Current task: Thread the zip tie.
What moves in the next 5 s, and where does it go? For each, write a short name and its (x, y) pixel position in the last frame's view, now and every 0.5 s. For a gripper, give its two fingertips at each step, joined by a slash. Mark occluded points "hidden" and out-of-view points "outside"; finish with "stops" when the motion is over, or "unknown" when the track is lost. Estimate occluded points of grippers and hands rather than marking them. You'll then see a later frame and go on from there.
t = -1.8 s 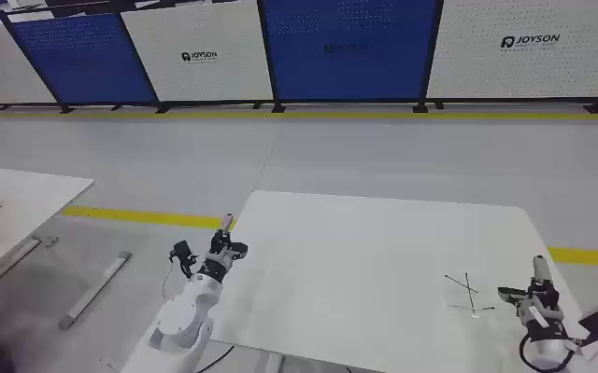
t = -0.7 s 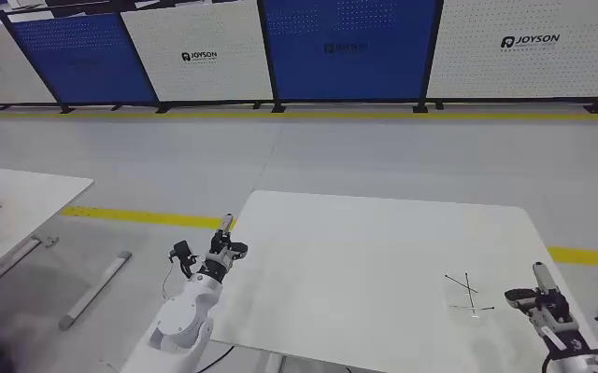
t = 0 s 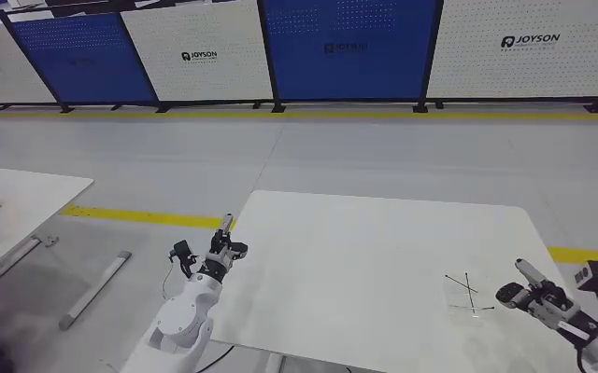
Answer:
robot's right gripper: (519, 262)/(499, 290) (520, 259)/(502, 288) (504, 270)/(506, 299) (504, 270)/(510, 299) (485, 269)/(509, 303) (484, 269)/(510, 302) (476, 273)/(519, 305) (471, 281)/(516, 308) (466, 283)/(509, 313) (472, 284)/(509, 313) (472, 286)/(511, 315)

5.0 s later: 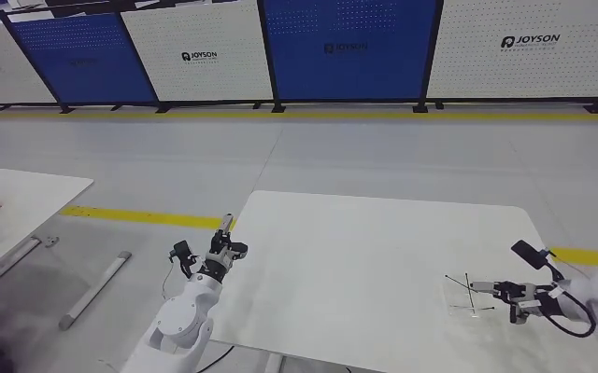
black zip tie: (472, 308) (472, 308) (472, 308) (472, 308) (472, 308) (478, 297) (481, 294) (471, 295) (458, 295) (446, 296) (431, 293)
robot's right gripper: (472, 286)/(511, 315) (479, 296)/(504, 315) (480, 299)/(503, 316) (484, 303)/(498, 314) (490, 307)/(491, 308) (496, 297)/(497, 297) (499, 294)/(500, 295) (496, 283)/(496, 283) (468, 295)/(468, 295) (465, 295)/(465, 295) (442, 290)/(442, 290)

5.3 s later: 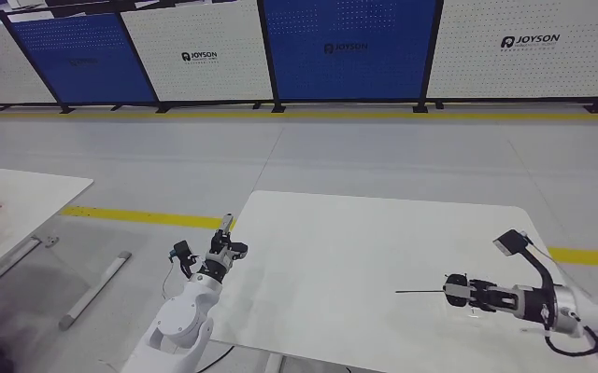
black zip tie: (422, 291) (414, 273) (410, 265) (405, 260) (403, 259) (410, 266) (414, 270) (409, 269) (402, 267) (397, 266) (395, 265)
robot's right gripper: (442, 289)/(442, 289) (431, 269)/(431, 269) (431, 269)/(431, 269) (421, 258)/(421, 258) (421, 258)/(421, 258) (431, 266)/(431, 265) (434, 268)/(434, 267) (424, 266)/(424, 266) (424, 266)/(424, 266) (416, 259)/(416, 259) (411, 261)/(412, 260)

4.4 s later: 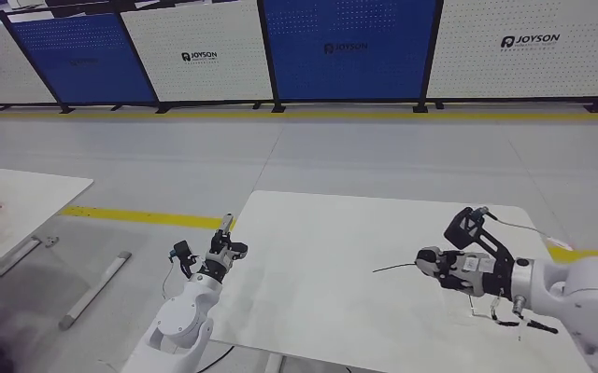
black zip tie: (397, 266) (395, 265) (393, 265) (391, 265) (389, 266) (386, 268) (385, 269) (385, 269) (385, 269) (381, 260) (379, 261)
robot's left gripper: (240, 243)/(228, 212) (240, 243)/(228, 212) (240, 243)/(228, 212) (240, 243)/(228, 212) (240, 243)/(228, 212) (240, 243)/(228, 212) (240, 243)/(228, 212) (262, 260)/(252, 219) (279, 276)/(271, 233) (300, 289)/(290, 242) (307, 288)/(295, 238)
robot's right gripper: (415, 263)/(415, 262) (411, 262)/(411, 262) (411, 261)/(411, 260) (400, 264)/(401, 263) (399, 267)/(399, 266) (399, 264)/(400, 264) (393, 267)/(393, 267) (393, 267)/(393, 267) (393, 267)/(393, 267) (389, 260)/(389, 260) (387, 262)/(387, 261)

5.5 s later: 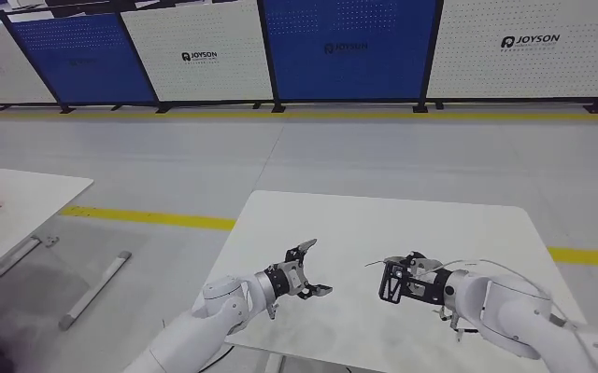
black zip tie: (379, 261) (371, 260) (362, 259) (361, 259) (358, 260) (358, 261) (359, 261) (359, 261) (358, 263) (355, 264) (348, 261)
robot's left gripper: (331, 288)/(314, 235) (337, 292)/(322, 237) (342, 292)/(326, 237) (356, 287)/(341, 232) (351, 283)/(334, 229) (355, 282)/(337, 229) (356, 283)/(336, 230) (359, 273)/(349, 245) (359, 265)/(356, 256) (357, 263)/(357, 263) (346, 254)/(346, 254)
robot's right gripper: (387, 262)/(387, 261) (374, 261)/(374, 260) (369, 260)/(369, 259) (369, 260)/(369, 259) (365, 262)/(365, 262) (365, 262)/(365, 262) (365, 262)/(365, 262) (365, 262)/(365, 262) (365, 262)/(365, 262) (365, 264)/(365, 262) (372, 292)/(386, 235)

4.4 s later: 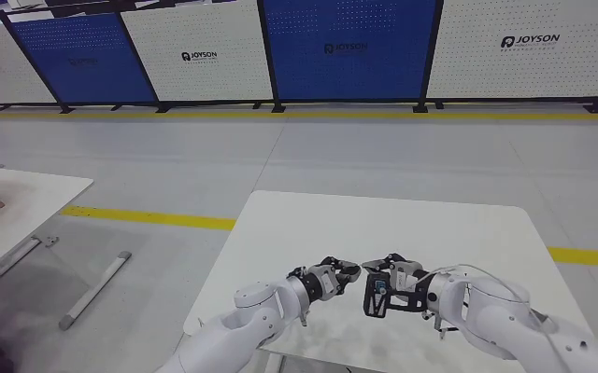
black zip tie: (357, 265) (350, 262) (342, 259) (336, 257) (335, 257) (334, 258) (336, 261) (342, 266) (346, 267) (350, 269) (352, 269)
robot's left gripper: (357, 262)/(357, 262) (350, 258)/(350, 257) (340, 252)/(340, 252) (334, 250)/(334, 250) (335, 252)/(335, 252) (334, 252)/(334, 252) (338, 256)/(338, 256) (341, 261)/(341, 260) (350, 264)/(350, 263) stops
robot's right gripper: (365, 263)/(365, 262) (367, 289)/(377, 239) (384, 299)/(405, 240) (380, 303)/(406, 245) (374, 292)/(399, 252) (371, 294)/(396, 259) (383, 272)/(392, 274) (393, 272)/(394, 286) (380, 275)/(382, 295) (379, 275)/(381, 296) (374, 270)/(377, 292)

